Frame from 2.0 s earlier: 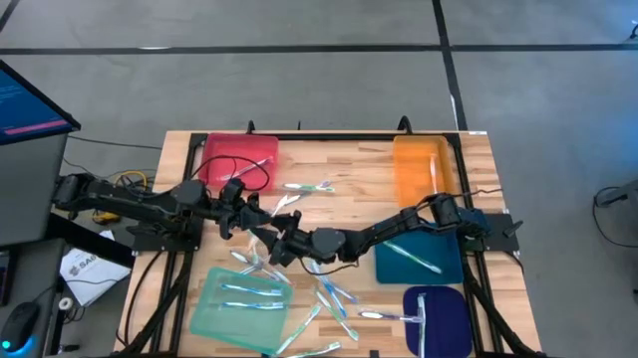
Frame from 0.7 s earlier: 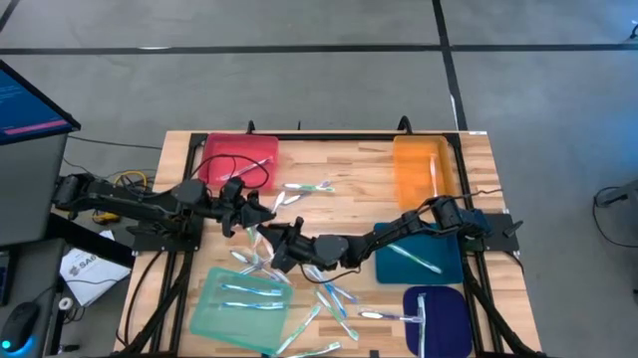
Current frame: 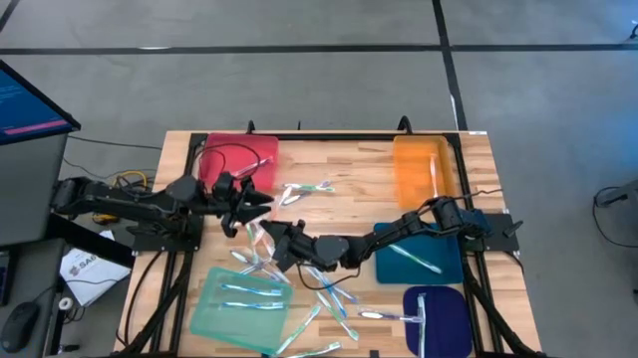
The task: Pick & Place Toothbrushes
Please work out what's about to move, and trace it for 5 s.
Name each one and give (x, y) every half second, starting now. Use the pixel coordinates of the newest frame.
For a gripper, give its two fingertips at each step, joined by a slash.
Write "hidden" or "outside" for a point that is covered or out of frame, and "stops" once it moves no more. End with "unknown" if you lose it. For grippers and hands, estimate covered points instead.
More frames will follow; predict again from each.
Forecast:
orange and white toothbrush: (274, 210) (282, 199) (317, 179) (376, 155) (405, 153) (419, 173) (434, 182) (435, 182) (435, 180) (431, 178) (429, 176)
robot's left gripper: (274, 198)/(272, 207) (273, 189)/(271, 200) (274, 186)/(274, 199) (275, 197)/(273, 211) (274, 205)/(270, 218) (272, 214)/(268, 227) stops
robot's right gripper: (262, 222)/(262, 222) (262, 218)/(261, 219) (304, 146)/(305, 145) (378, 115)/(380, 114) (393, 138)/(395, 137) (411, 158)/(412, 157) (425, 169)/(426, 169) (432, 174)/(434, 174) (433, 171)/(434, 171) (431, 170)/(434, 169) (432, 176)/(436, 175)

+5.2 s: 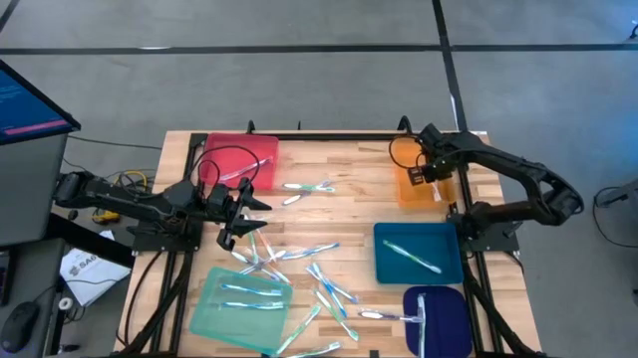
robot's left gripper: (272, 210)/(267, 223) (272, 210)/(267, 224) (272, 210)/(267, 224) (271, 211)/(267, 225) (271, 211)/(266, 225) (269, 217)/(262, 230) (265, 225)/(256, 237) (256, 237)/(244, 249) (254, 251)/(243, 262) (271, 245)/(266, 257) (270, 241)/(266, 251)
robot's right gripper: (427, 178)/(431, 177) (426, 191)/(429, 190) (430, 195)/(434, 194) (431, 180)/(435, 178) (387, 147)/(390, 145) (365, 159)/(366, 155) (341, 223)/(341, 218) (322, 227)/(322, 218) (310, 236)/(309, 217) (315, 247)/(313, 228) (312, 233)/(311, 214)

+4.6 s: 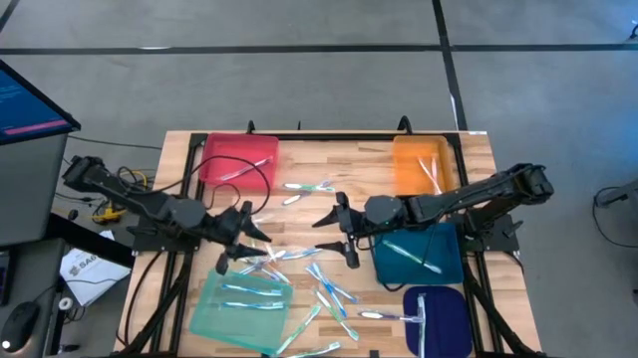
robot's left gripper: (272, 241)/(268, 252) (269, 242)/(266, 253) (237, 291)/(225, 302) (219, 315)/(205, 325) (222, 312)/(208, 323) (250, 236)/(250, 244) (231, 215)/(235, 222) (230, 223)/(236, 231) stops
robot's right gripper: (315, 247)/(313, 227) (311, 234)/(310, 215) (288, 218)/(287, 201) (259, 219)/(256, 204) (255, 216)/(254, 201) (272, 227)/(270, 212) (283, 229)/(280, 215) (293, 239)/(289, 225) (297, 245)/(292, 232) stops

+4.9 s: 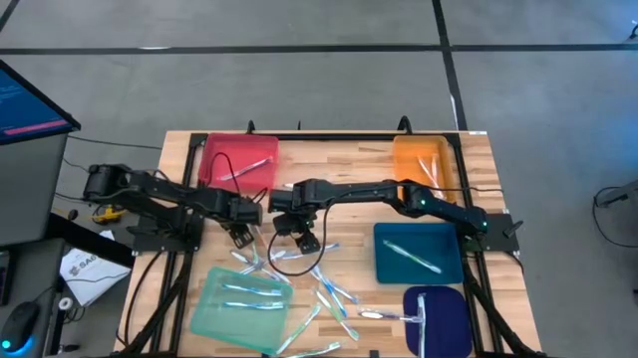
robot's left gripper: (234, 220)/(239, 228) (239, 223)/(239, 224) (240, 234)/(241, 234) (249, 235)/(250, 236) (250, 236)/(250, 237) (259, 243)/(259, 244) (259, 240)/(259, 241) (259, 236)/(259, 237) (263, 231)/(263, 231) stops
robot's right gripper: (299, 246)/(294, 233) (290, 245)/(284, 231) (283, 243)/(277, 229) (267, 233)/(261, 218) (268, 233)/(262, 217) (271, 234)/(265, 219) (273, 234)/(268, 220) (272, 236)/(267, 222) (266, 233)/(265, 230) (274, 232)/(273, 228) (279, 240)/(273, 227)

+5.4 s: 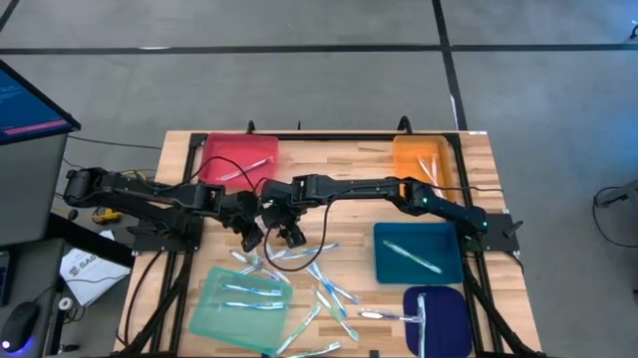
orange and white toothbrush: (250, 221) (250, 221) (252, 220) (264, 210) (283, 201) (302, 193) (358, 172) (415, 150) (407, 168) (404, 178) (404, 179)
robot's left gripper: (263, 234)/(263, 235) (264, 234)/(264, 234) (269, 224)/(272, 231) (263, 197)/(268, 209) (263, 199)/(268, 212) (264, 203)/(267, 217) (264, 193)/(267, 208) (256, 173)/(260, 187) (252, 169)/(256, 185) (252, 174)/(254, 191) (252, 178)/(254, 196)
robot's right gripper: (277, 237)/(273, 225) (277, 228)/(276, 227) (278, 227)/(278, 226) (283, 210)/(283, 209) (299, 195)/(299, 194) (315, 209)/(315, 208) (378, 172)/(379, 171) (413, 161)/(414, 161) (407, 169)/(408, 169) (406, 176)/(407, 176) (404, 175)/(409, 175)

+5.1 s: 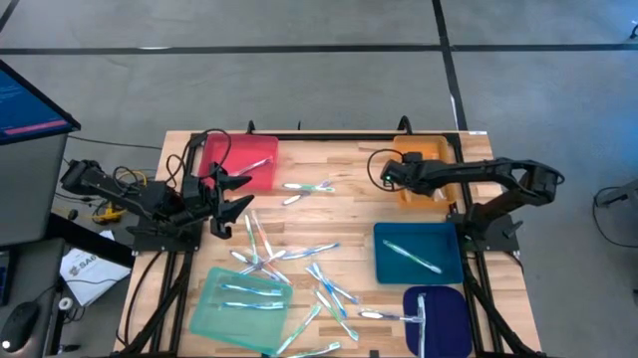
robot's left gripper: (252, 179)/(254, 196) (252, 180)/(254, 198) (250, 191)/(248, 211) (255, 206)/(250, 227) (255, 212)/(248, 233) (255, 213)/(248, 234) (260, 214)/(254, 235) (278, 219)/(276, 234) (276, 224)/(275, 236) (288, 206)/(290, 219) (279, 202)/(281, 213)
robot's right gripper: (404, 173)/(410, 173) (386, 150)/(395, 148) (339, 179)/(344, 168) (334, 207)/(336, 195) (340, 240)/(339, 228) (337, 231)/(336, 219) (337, 231)/(336, 219) (333, 208)/(334, 198) (318, 196)/(319, 187) (310, 214)/(310, 205) (307, 170)/(308, 163)

